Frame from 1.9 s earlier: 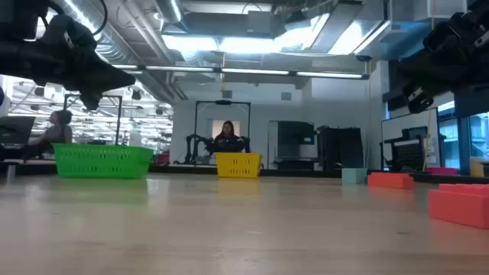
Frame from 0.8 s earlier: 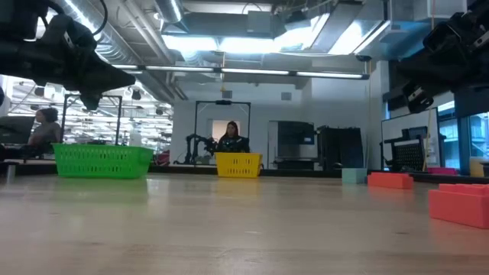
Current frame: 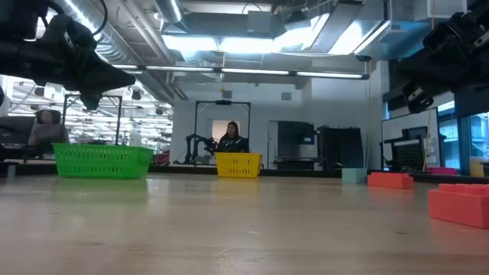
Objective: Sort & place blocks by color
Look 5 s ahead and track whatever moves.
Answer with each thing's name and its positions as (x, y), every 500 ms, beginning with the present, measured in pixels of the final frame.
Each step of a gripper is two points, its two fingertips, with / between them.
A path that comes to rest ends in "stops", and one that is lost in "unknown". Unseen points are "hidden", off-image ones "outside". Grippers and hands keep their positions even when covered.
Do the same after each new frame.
robot's right gripper: (398, 69)/(396, 71) (398, 69)/(396, 71) (398, 69)/(396, 71) (398, 69)/(396, 71) (398, 69)/(396, 71) (398, 69)/(396, 71) (398, 69)/(396, 71) (398, 69)/(396, 71) (398, 69)/(396, 71) (392, 43)/(391, 45) outside

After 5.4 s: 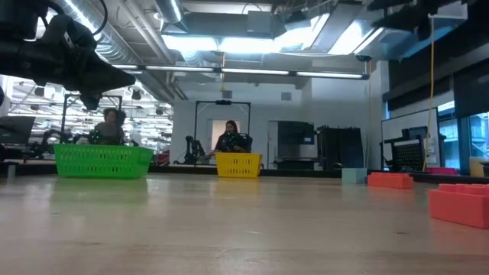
teal block: (355, 176) (355, 176) (355, 176) (355, 176) (355, 176) (353, 165) (350, 146) (337, 93) (324, 41) (319, 15) (321, 5)
robot's left gripper: (136, 82)/(136, 82) (136, 82)/(136, 82) (136, 82)/(136, 82) (136, 82)/(136, 82) (136, 82)/(136, 82) (136, 82)/(136, 82) (136, 82)/(136, 82) (136, 82)/(136, 82) (136, 82)/(136, 82) (138, 77)/(138, 77) (152, 21)/(152, 21)
robot's right gripper: (364, 14)/(368, 31) (352, 100)/(380, 106) (342, 152)/(375, 157) (336, 164)/(366, 168) (336, 172)/(367, 176) (345, 174)/(358, 176) (338, 139)/(350, 140) (324, 82)/(330, 88) (312, 13)/(311, 27) (315, 4)/(312, 19) outside/(312, 8)

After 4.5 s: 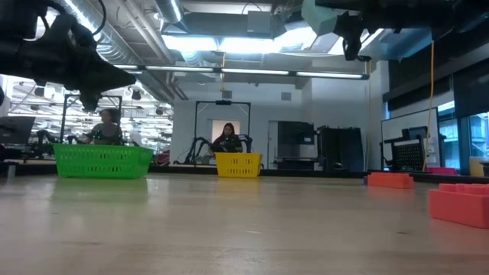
teal block: (319, 15) (321, 5) (322, 2) hidden hidden hidden hidden hidden hidden hidden hidden
robot's left gripper: (138, 77)/(138, 77) (152, 21)/(152, 21) outside stops
robot's right gripper: (315, 4)/(312, 19) outside/(312, 8) outside/(313, 1) outside outside outside outside outside outside outside (386, 6)/(384, 58)

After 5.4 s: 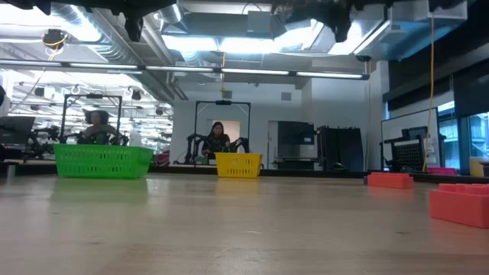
red block: (390, 180) (390, 180) (390, 180) (390, 180) (390, 180) (390, 180) (390, 180) (390, 180) (392, 180) (393, 180) (312, 115)
robot's right gripper: outside/(293, 9) outside/(294, 22) outside/(293, 13) (294, 2)/(294, 3) outside (292, 8)/(292, 10) (369, 128)/(388, 134) (381, 167)/(408, 173) (386, 187)/(407, 188) (391, 184)/(402, 185) (303, 113)/(311, 121)

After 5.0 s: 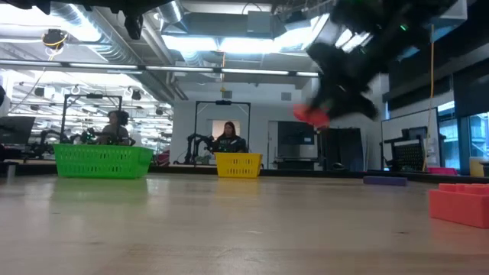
red block: (312, 115) (258, 8) (253, 24) (240, 104) (248, 141) (255, 150) (253, 157) (250, 168) stops
yellow basket: (238, 165) (238, 165) (238, 165) (238, 165) (240, 165) (246, 164) (247, 165) stops
robot's right gripper: (303, 113)/(311, 121) (250, 5)/(253, 19) (248, 16)/(251, 29) (237, 116)/(245, 120) (245, 147)/(254, 150) (252, 152)/(261, 154) (248, 151)/(262, 155) (250, 127)/(269, 134) (290, 53)/(298, 75) outside/(299, 27) outside/(299, 27)

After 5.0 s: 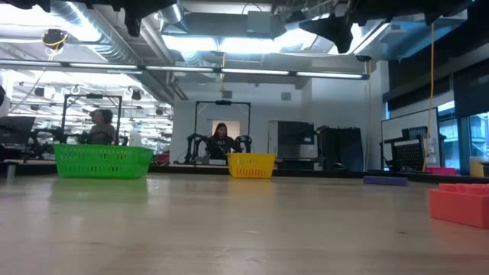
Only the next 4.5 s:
robot's left gripper: outside (177, 2)/outside (176, 17)/(175, 4) (82, 79)/(90, 65) outside outside outside outside outside outside
robot's right gripper: outside/(299, 27) (301, 7)/(300, 16) (301, 10)/(301, 10) stops

